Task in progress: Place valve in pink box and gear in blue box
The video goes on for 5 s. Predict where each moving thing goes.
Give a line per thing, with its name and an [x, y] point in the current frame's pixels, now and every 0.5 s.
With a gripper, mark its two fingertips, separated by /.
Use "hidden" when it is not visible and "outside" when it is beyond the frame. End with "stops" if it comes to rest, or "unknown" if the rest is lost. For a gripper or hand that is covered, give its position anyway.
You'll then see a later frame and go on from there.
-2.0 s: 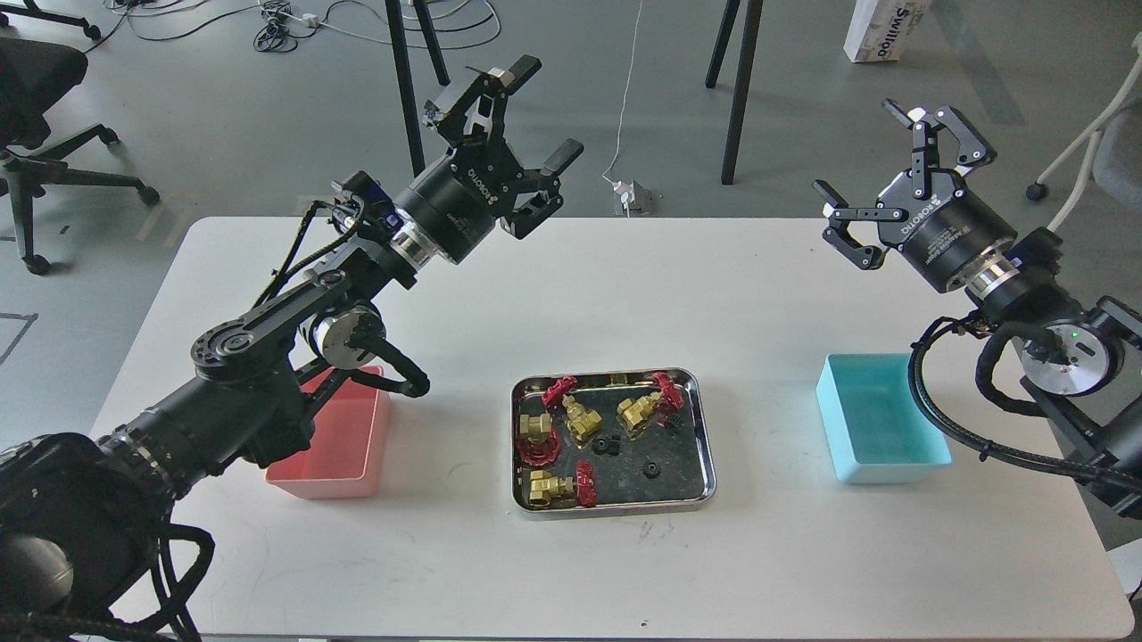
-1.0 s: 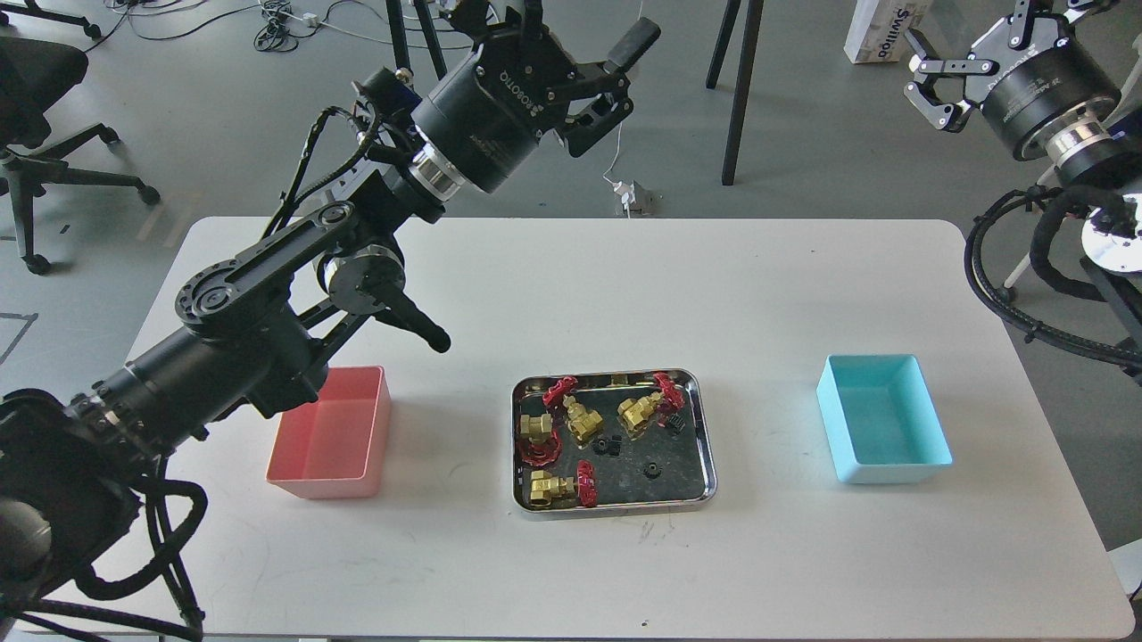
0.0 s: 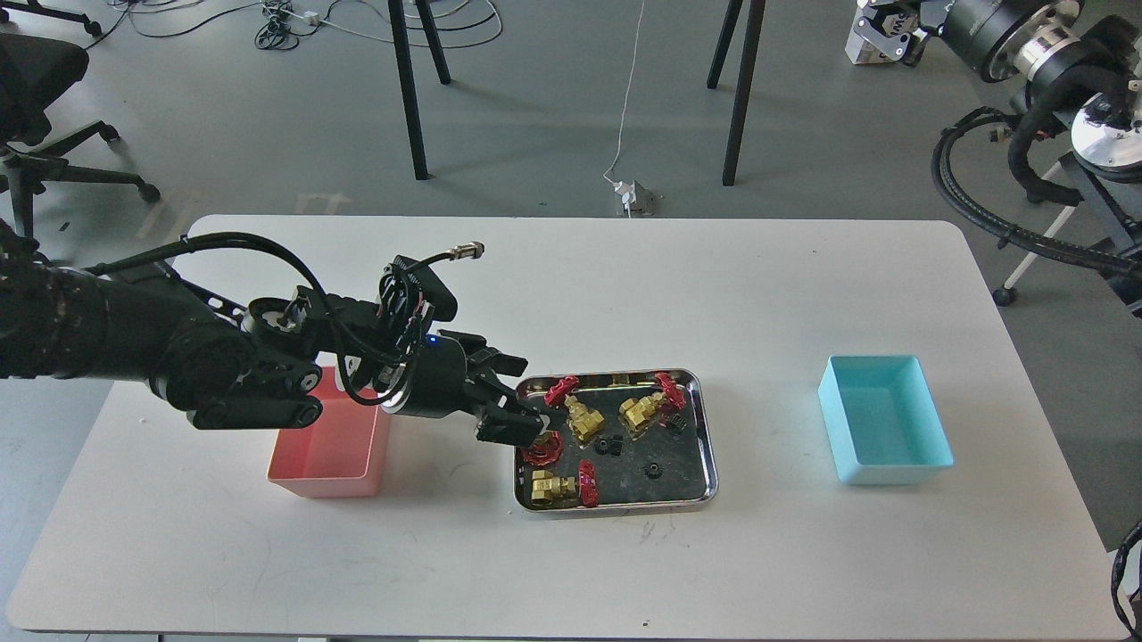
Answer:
brass valve with red handwheel: [537, 439] [537, 439] [537, 439] [539, 439] [545, 431] [550, 418] [510, 366] [398, 372] [335, 381] [342, 406] [339, 422]
robot's left gripper: [547, 425]/[510, 379] [544, 447]/[508, 404] [540, 451]/[511, 416] [536, 451]/[520, 431] [534, 441]/[527, 432] [539, 424]/[535, 419] [505, 370]/[501, 365] [354, 348]/[350, 344] [320, 385]/[316, 381] [328, 412]/[323, 408] [328, 424]/[308, 409]
robot's right gripper: outside outside/[855, 0] outside/[856, 24] outside/[851, 37] outside/[853, 46] outside/[853, 51] outside/[854, 22] outside outside outside/[851, 11] outside/[852, 26]

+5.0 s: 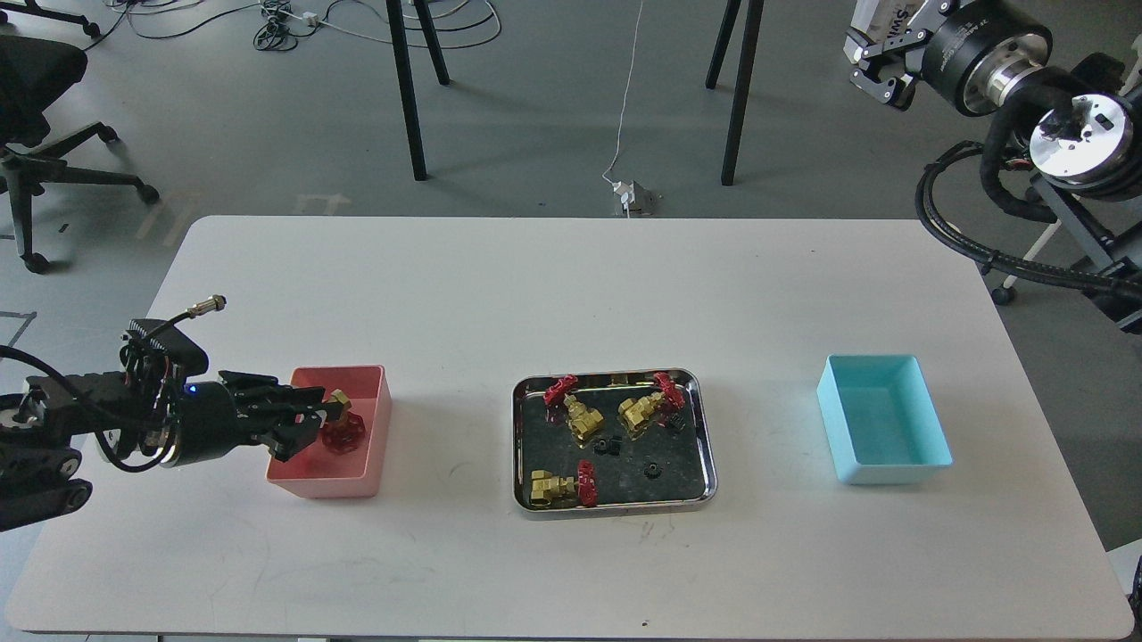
brass valve with red handwheel: [339, 423] [326, 448] stops
robot's left gripper: [328, 424]/[308, 408] [353, 364]/[318, 342] outside/[487, 71] [539, 15]/[590, 101] [551, 29]/[606, 112] [544, 47]/[599, 127] [542, 55]/[597, 135] [540, 62]/[595, 141] [539, 64]/[594, 144] [548, 68]/[603, 148] [567, 83]/[622, 163]
robot's right gripper: outside/[852, 26] outside/[849, 36] [776, 186]/[814, 237] [733, 435]/[790, 402] [656, 463]/[690, 428] [643, 477]/[673, 446] [630, 479]/[658, 450] [637, 479]/[656, 460] [652, 476]/[657, 470] [728, 389]/[733, 386] [899, 377]/[918, 377]

